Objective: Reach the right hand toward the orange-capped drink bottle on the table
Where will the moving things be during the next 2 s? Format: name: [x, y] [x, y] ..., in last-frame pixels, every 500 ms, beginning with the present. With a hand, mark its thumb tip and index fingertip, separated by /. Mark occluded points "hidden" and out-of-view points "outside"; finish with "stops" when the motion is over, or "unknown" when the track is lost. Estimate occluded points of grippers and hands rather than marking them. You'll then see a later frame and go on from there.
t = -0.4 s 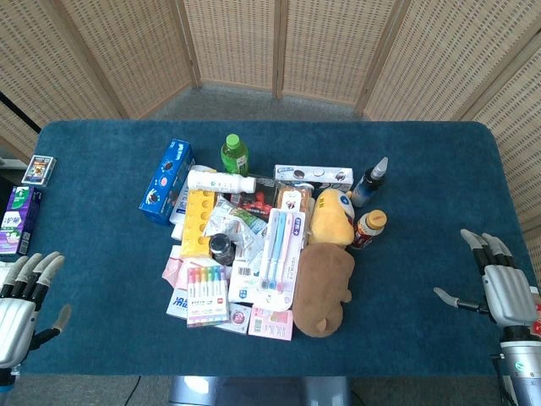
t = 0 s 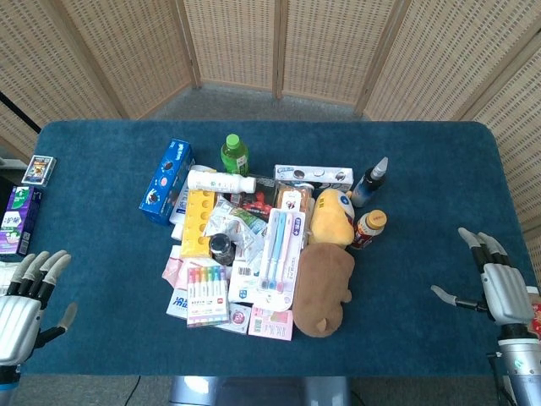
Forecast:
left hand: [74, 304]/[69, 255] [79, 308]/[75, 258] [75, 310]/[71, 261] [67, 313]/[60, 264] [53, 315]/[44, 265]
right hand: [432, 287]/[460, 228] [420, 264]/[442, 216] [401, 249]/[421, 208] [380, 242]/[397, 202] [361, 239]/[373, 201]

